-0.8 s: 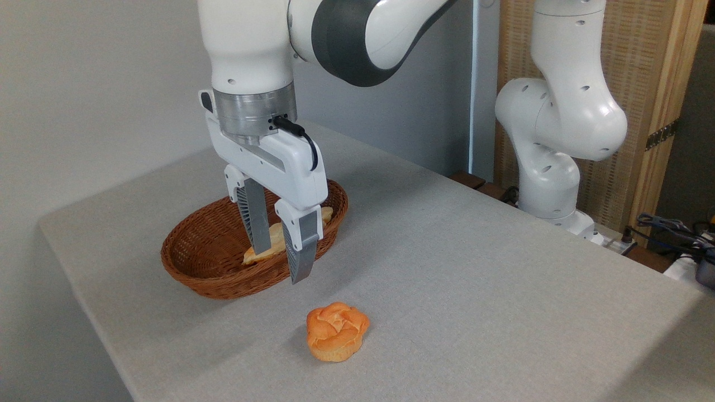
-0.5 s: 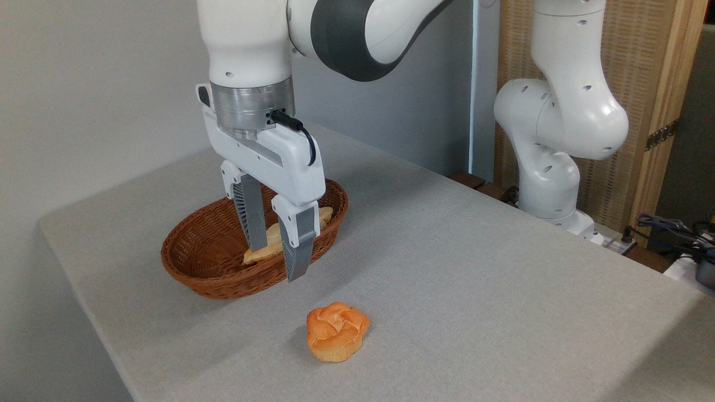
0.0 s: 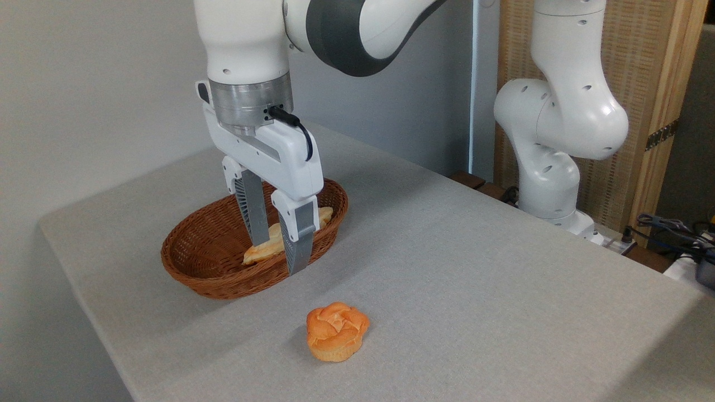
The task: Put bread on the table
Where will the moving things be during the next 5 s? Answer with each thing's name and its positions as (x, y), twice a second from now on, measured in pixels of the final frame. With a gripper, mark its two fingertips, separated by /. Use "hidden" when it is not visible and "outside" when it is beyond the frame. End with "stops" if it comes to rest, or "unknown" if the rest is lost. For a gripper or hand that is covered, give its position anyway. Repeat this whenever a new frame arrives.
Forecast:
long pale bread: (288, 234) (288, 234) (288, 234) (288, 234) (288, 234) (288, 234) (286, 234) (279, 227) (279, 213) (308, 217) (339, 236)
robot gripper: (259, 243)/(295, 274) (250, 226)/(279, 255) (253, 229)/(280, 254) (255, 232)/(280, 254) (256, 236)/(279, 256) (256, 239)/(277, 258) (262, 244)/(273, 254) (255, 235)/(263, 242) (254, 220)/(263, 227) (281, 225)/(291, 233) (312, 245)/(322, 253)

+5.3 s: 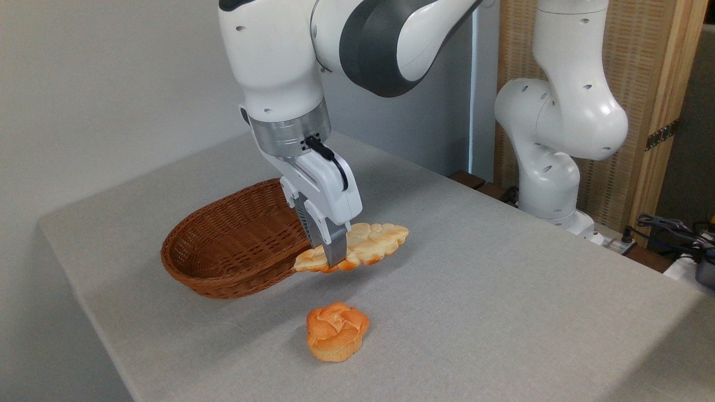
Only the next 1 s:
long pale bread: (352, 247) (354, 280) (344, 287)
robot gripper: (326, 257)/(336, 266) (315, 246)/(341, 272) (307, 240)/(341, 272)

